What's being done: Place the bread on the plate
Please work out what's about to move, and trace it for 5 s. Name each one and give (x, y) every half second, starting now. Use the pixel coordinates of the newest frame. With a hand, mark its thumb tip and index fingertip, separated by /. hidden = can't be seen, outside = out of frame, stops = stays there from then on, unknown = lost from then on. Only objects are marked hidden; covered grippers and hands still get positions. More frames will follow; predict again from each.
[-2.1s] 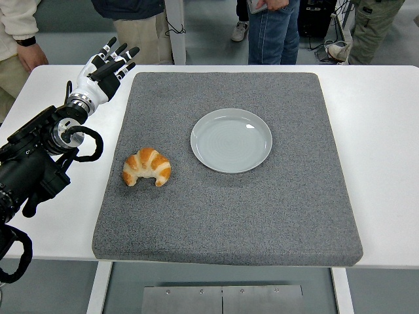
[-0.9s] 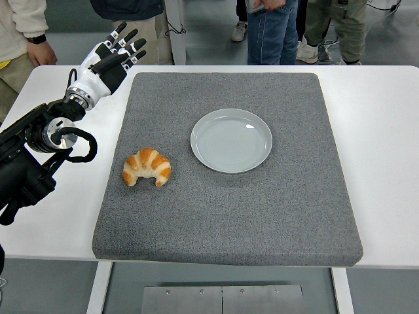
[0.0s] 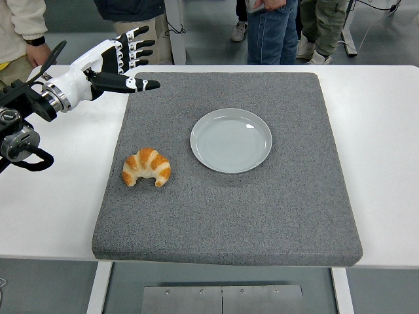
croissant: (147, 166) (147, 166) (147, 166) (147, 166) (147, 166) (147, 166) (148, 163) (150, 160) (139, 133) (127, 84) (135, 56)
five-fingered robot hand: (160, 85)/(149, 27) (148, 145)/(156, 79) (139, 178)/(158, 118) (141, 184)/(161, 128) (145, 181)/(163, 126) (150, 181)/(167, 127) (153, 177)/(169, 139) (154, 172)/(168, 150) (144, 146)/(159, 124) (132, 99)/(149, 75) (141, 71)/(160, 48)

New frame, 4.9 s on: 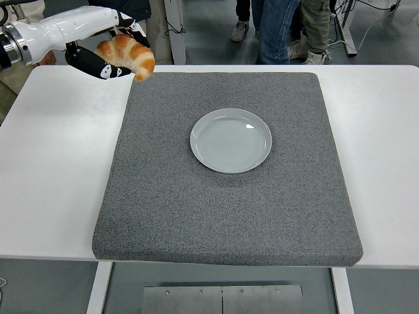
croissant: (126, 56) (164, 57) (214, 68) (253, 85) (257, 98) (246, 123) (238, 131) (234, 136) stops
five-fingered robot hand: (131, 71)/(150, 47) (169, 72)/(189, 50) (217, 82)/(238, 61) (255, 98)/(278, 80) (258, 110)/(280, 94) (247, 133)/(266, 118) (239, 141)/(258, 127) (236, 145)/(253, 131) (234, 146)/(251, 132) (234, 147)/(250, 133) (234, 146)/(255, 123)

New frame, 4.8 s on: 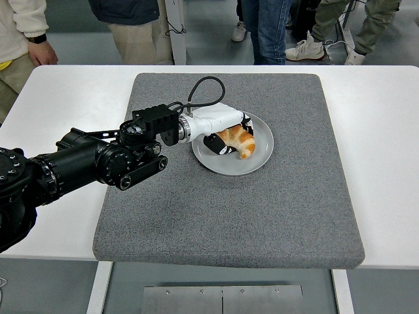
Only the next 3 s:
five-fingered robot hand: (236, 150)/(253, 135) (231, 141)/(260, 103) (224, 105)/(256, 50) (207, 37)/(219, 0) (185, 11)/(167, 0) (169, 29)/(139, 0) (163, 69)/(136, 43)

